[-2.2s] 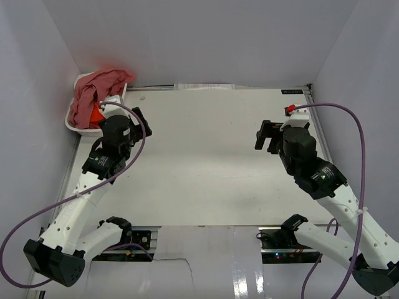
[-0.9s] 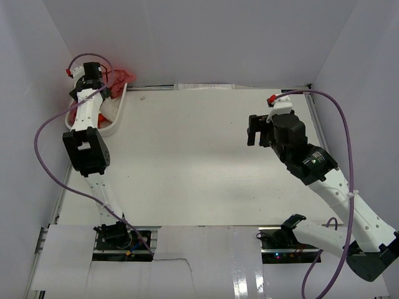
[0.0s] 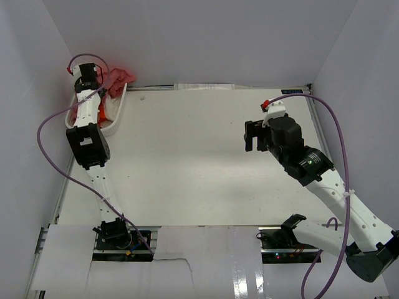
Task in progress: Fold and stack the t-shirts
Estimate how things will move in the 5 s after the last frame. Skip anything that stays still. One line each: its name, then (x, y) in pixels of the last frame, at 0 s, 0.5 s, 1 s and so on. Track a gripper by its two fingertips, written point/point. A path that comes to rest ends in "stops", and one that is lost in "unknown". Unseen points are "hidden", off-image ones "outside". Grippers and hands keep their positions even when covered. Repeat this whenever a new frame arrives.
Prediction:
orange t-shirt: (97, 111) (149, 94) (167, 134) (159, 128) (173, 143) (175, 151) (176, 154) (181, 153) (195, 159) (222, 171) (246, 173)
dusty pink t-shirt: (98, 93) (153, 76) (171, 112) (159, 114) (160, 130) (159, 127) (159, 126) (162, 125) (160, 106) (131, 89) (106, 103)
cream t-shirt: (109, 107) (111, 100) (110, 101) (110, 96) (110, 96) (110, 96) (110, 96) (110, 96) (111, 97) (116, 98) (118, 98)
robot's left gripper: (99, 96)/(99, 96) (144, 64)/(144, 64) (149, 88)/(149, 88) (150, 92)/(150, 92) (155, 94)/(155, 94) (159, 96)/(159, 96) (161, 99)/(161, 99) (158, 98)/(158, 98) (154, 70)/(154, 70) (104, 54)/(104, 54) (101, 66)/(101, 66)
robot's right gripper: (245, 135)/(267, 130) (246, 134)/(268, 131) (240, 138)/(261, 133) (217, 146)/(232, 138) (182, 156)/(194, 142) (158, 147)/(172, 131) (161, 137)/(164, 135) (179, 135)/(179, 135) (223, 156)/(223, 156) (247, 131)/(247, 131) (251, 132)/(251, 132)

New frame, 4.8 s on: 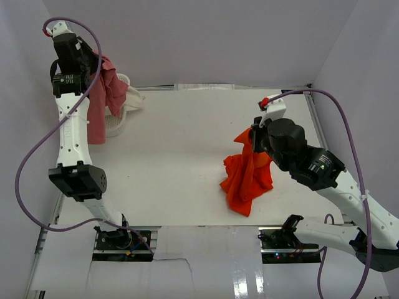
orange t-shirt: (247, 173) (246, 174) (230, 167) (211, 158) (190, 142) (202, 160) (207, 165) (208, 165) (208, 165) (206, 162) (199, 152)
dusty pink t-shirt: (103, 98) (110, 110) (106, 114) (102, 115) stops
cream t-shirt: (118, 98) (117, 98) (114, 95) (111, 92) stops
robot's left gripper: (98, 57)/(98, 57) (93, 70)/(107, 59) (105, 87)/(123, 75) (136, 128)/(155, 122) (144, 129)/(162, 125) (147, 129)/(165, 127) (146, 126)/(164, 124) (147, 129)/(166, 126) (143, 130)/(161, 126) stops
robot's right gripper: (250, 131)/(250, 131) (248, 133)/(248, 133) (228, 140)/(228, 140) (200, 123)/(200, 123) (227, 108)/(227, 108) (251, 144)/(257, 144) (247, 158)/(260, 155) (225, 152)/(237, 148) (212, 145)/(222, 141) (216, 144)/(216, 144) (217, 109)/(217, 109)

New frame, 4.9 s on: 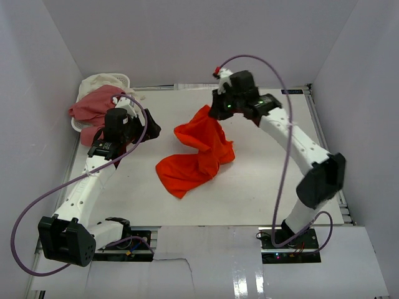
orange t-shirt: (197, 153) (209, 153) (209, 164) (214, 173) (214, 173) (214, 173) (212, 163) (215, 159) (224, 148) stops
robot's left gripper: (141, 132)/(159, 128) (144, 131)/(162, 127) (146, 132)/(164, 129) (147, 132)/(165, 129) (148, 148)/(164, 145) (152, 158)/(168, 156) (160, 171)/(176, 170) (173, 177)/(188, 182) (173, 172)/(186, 179) (183, 168)/(194, 175) (188, 177)/(188, 177)
robot's right gripper: (211, 114)/(211, 114) (255, 139)/(255, 139) (244, 163)/(244, 163) (232, 172)/(253, 169) (231, 163)/(240, 160) (232, 163)/(232, 163) (228, 130)/(228, 130) (238, 125)/(238, 125) (237, 106)/(237, 106) (237, 110)/(237, 110) (239, 113)/(239, 113)

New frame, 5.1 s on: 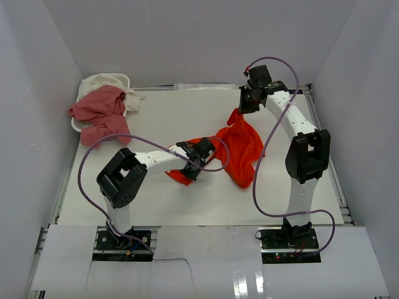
orange t-shirt: (224, 151) (221, 151) (218, 150) (213, 152) (214, 150) (216, 143) stops
robot's left gripper: (189, 177)/(189, 177) (176, 147)/(176, 147) (167, 137)/(167, 137) (165, 124)/(165, 124) (167, 155)/(167, 155) (158, 129)/(175, 125) (173, 144)/(191, 149) (172, 151)/(185, 158) (177, 154)/(188, 161) (179, 160)/(187, 165) (180, 159)/(186, 163)
robot's right gripper: (239, 113)/(239, 113) (245, 113)/(245, 113) (253, 121)/(253, 121) (256, 111)/(256, 111) (253, 106)/(253, 106) (258, 96)/(258, 96) (255, 109)/(255, 109) stops

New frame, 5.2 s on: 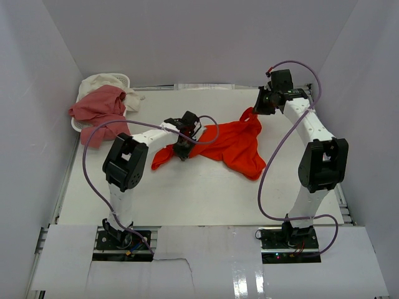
orange t-shirt: (219, 143) (218, 143) (208, 148) (200, 154) (199, 157) (199, 158) stops
robot's left gripper: (183, 158)/(184, 159) (184, 156)/(184, 156) (137, 116)/(137, 116) (136, 126)/(136, 126) (132, 127)/(132, 127) (133, 137)/(133, 137) (137, 141)/(137, 141) stops
robot's right gripper: (253, 112)/(253, 112) (253, 114)/(253, 114) (253, 126)/(253, 126) (211, 150)/(214, 150) (205, 139)/(221, 132) (198, 149)/(211, 141) (179, 156)/(191, 146) (182, 164)/(193, 154) (192, 160)/(193, 159) (210, 164)/(210, 164) (196, 203)/(204, 200)

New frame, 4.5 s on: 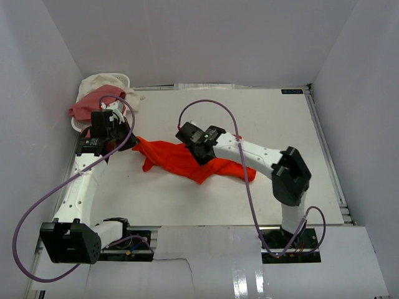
orange t-shirt: (199, 158) (200, 160) (201, 161) (201, 161) (201, 161) (200, 160) (198, 159) (200, 145) (204, 126) (217, 150) (199, 136)
robot's left gripper: (138, 141)/(138, 141) (139, 142)/(139, 142) (139, 142)/(139, 142) (139, 142)/(139, 142) (139, 141)/(139, 141) (139, 142)/(139, 142) (139, 142)/(139, 142) (135, 128)/(135, 128) (97, 96)/(97, 96) (95, 105)/(95, 105) (133, 85)/(133, 85)
robot's right gripper: (205, 161)/(205, 161) (204, 206)/(212, 204) (197, 188)/(205, 185) (218, 192)/(227, 188) (212, 193)/(221, 189) (217, 195)/(218, 195) (225, 163)/(225, 163) (255, 107)/(255, 107) (292, 71)/(292, 71) (380, 99)/(380, 99) (262, 51)/(262, 51)

